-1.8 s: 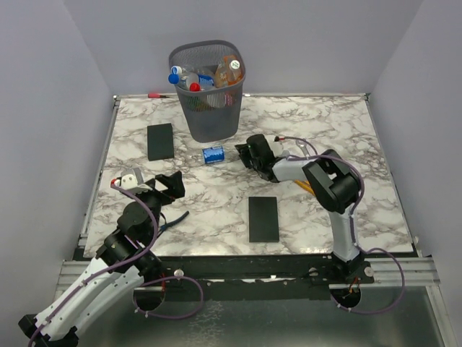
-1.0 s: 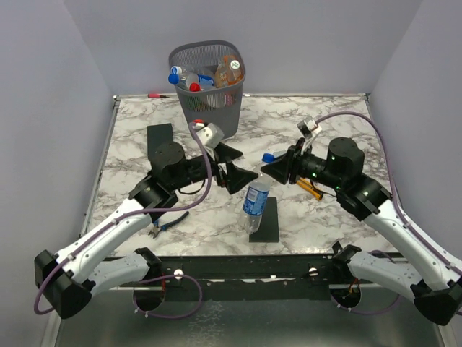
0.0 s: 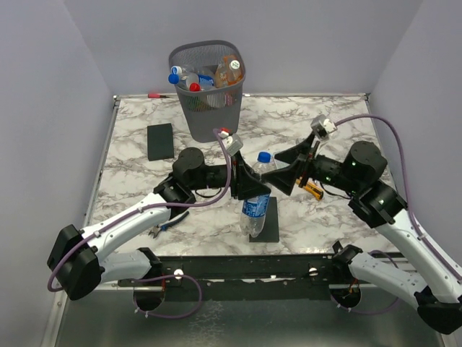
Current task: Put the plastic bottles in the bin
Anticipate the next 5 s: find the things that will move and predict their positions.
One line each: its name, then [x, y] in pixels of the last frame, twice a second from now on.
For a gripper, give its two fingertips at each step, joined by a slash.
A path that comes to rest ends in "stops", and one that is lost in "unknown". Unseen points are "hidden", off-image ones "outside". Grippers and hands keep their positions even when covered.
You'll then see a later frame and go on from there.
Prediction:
clear plastic bottle with blue cap and Pepsi label: [256, 196] [260, 174] [263, 169] [265, 172] [266, 171] [260, 157] [226, 90] [201, 38] [204, 48] [208, 61] [206, 73]
robot's left gripper: [269, 183]/[271, 189] [268, 153]/[271, 159] [266, 142]/[274, 157] [249, 105]/[265, 116] [263, 124]/[274, 128] [265, 123]/[271, 125] [237, 62]/[245, 62] outside [191, 25]/[199, 24] [191, 34]/[199, 32] [188, 44]/[208, 40]
robot's right gripper: [263, 175]/[274, 156] [272, 196]/[279, 175] [260, 187]/[263, 179] [264, 190]/[268, 182] [267, 191]/[271, 182] [268, 197]/[278, 179] [292, 194]/[303, 173] [286, 201]/[301, 191] [290, 202]/[305, 193] stops

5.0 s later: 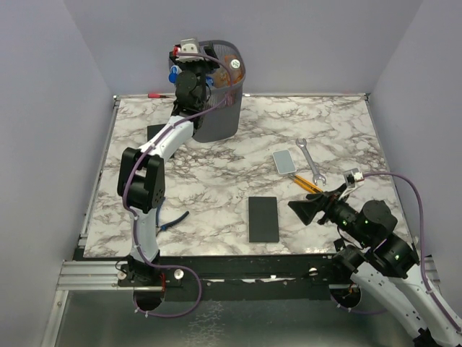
clear plastic bottle with blue cap and Pepsi label: [206, 74] [202, 83] [202, 122] [192, 201] [187, 245] [186, 244] [185, 243] [193, 236] [230, 202] [256, 213] [257, 213]
robot's left gripper: [188, 45]/[209, 41] [158, 18]/[183, 15] [191, 39]/[211, 40] [183, 59]/[207, 59] [172, 139]/[193, 135] [157, 156]/[178, 150] [145, 165]/[164, 157] [142, 167]/[160, 158] [180, 142]/[204, 146] [247, 130]/[255, 145] [261, 157]/[265, 175]
robot's right gripper: [290, 202]/[306, 195] [288, 202]/[305, 195] [288, 201]/[305, 195] [284, 199]/[301, 193] [236, 219]/[251, 208] [203, 210]/[222, 210] [194, 224]/[214, 238] [197, 225]/[207, 232] [235, 174]/[246, 173] [251, 199]/[258, 188] [250, 199]/[257, 187]

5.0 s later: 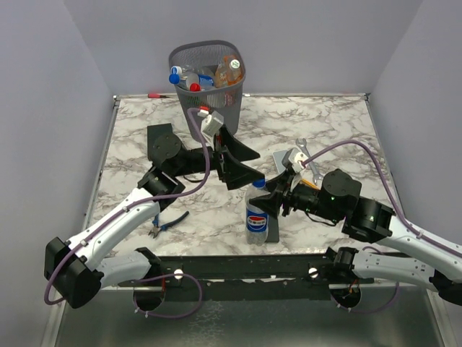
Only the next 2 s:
clear plastic bottle with blue cap and Pepsi label: [257, 213] [258, 211] [252, 125] [229, 65] hidden
robot's left gripper: [260, 155]/[264, 174] [265, 177]/[267, 183] [261, 125]/[266, 130] [203, 1]/[212, 2] [204, 35]/[227, 38]
robot's right gripper: [251, 199]/[257, 187] [250, 198]/[257, 187] [251, 196]/[266, 170] [282, 207]/[293, 182] [276, 205]/[291, 185]

